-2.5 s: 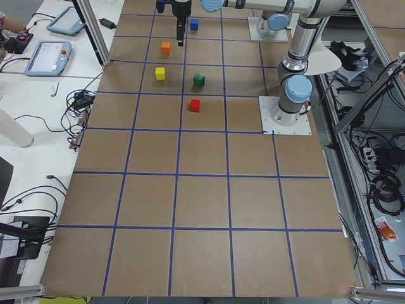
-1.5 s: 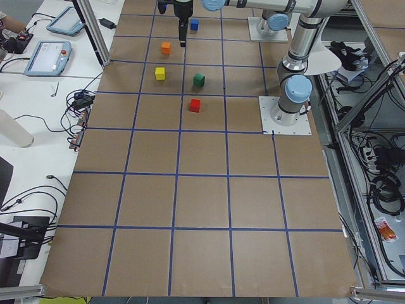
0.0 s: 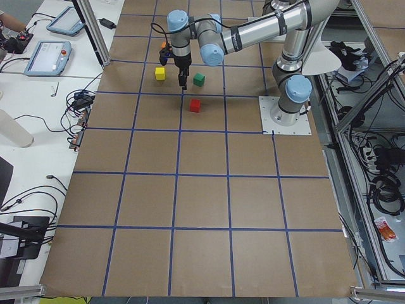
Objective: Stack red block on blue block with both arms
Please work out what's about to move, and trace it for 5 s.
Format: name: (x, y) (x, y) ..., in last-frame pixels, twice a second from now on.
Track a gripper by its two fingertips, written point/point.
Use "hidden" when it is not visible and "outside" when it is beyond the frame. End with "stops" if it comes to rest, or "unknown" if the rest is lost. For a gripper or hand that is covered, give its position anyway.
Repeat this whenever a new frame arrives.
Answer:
red block: (195, 105) (195, 105) (195, 105) (195, 106) (192, 97) (187, 85) (185, 75) (184, 67) (183, 58) stops
robot's left gripper: (185, 89)/(187, 77) (189, 104)/(193, 92) (193, 112)/(198, 99) (194, 114)/(199, 103) (191, 105)/(193, 98) (184, 83)/(185, 75) (180, 62)/(180, 56) (179, 59)/(179, 53) (183, 62)/(183, 56) (185, 63)/(185, 57) (176, 60)/(176, 49)

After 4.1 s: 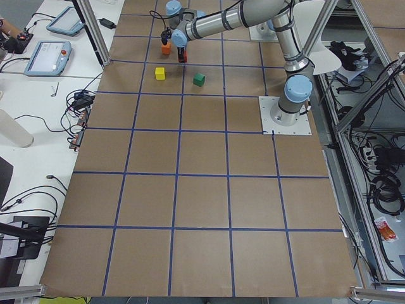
robot's left gripper: (184, 63)/(184, 57) (184, 63)/(184, 55) (174, 59)/(174, 48) (171, 56)/(172, 44) (178, 50)/(181, 37) (183, 51)/(186, 39) stops
robot's right gripper: outside outside outside (194, 3)/outside (186, 27)/(184, 19) (186, 48)/(182, 40) (189, 57)/(185, 49) (190, 61)/(187, 53) (191, 63)/(187, 56) (190, 63)/(188, 59) (187, 57)/(185, 52)

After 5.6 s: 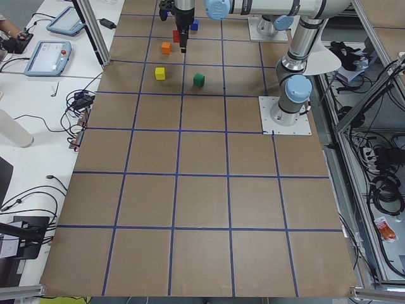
red block: (177, 36) hidden hidden hidden (193, 16) stops
robot's right gripper: (181, 26)/(181, 22) (188, 14)/(188, 9) (195, 13)/(195, 9) (196, 14)/(196, 9) (198, 16)/(198, 12) (197, 17)/(197, 13) (199, 19)/(199, 15) (199, 20)/(199, 15) (198, 16)/(198, 9) outside outside

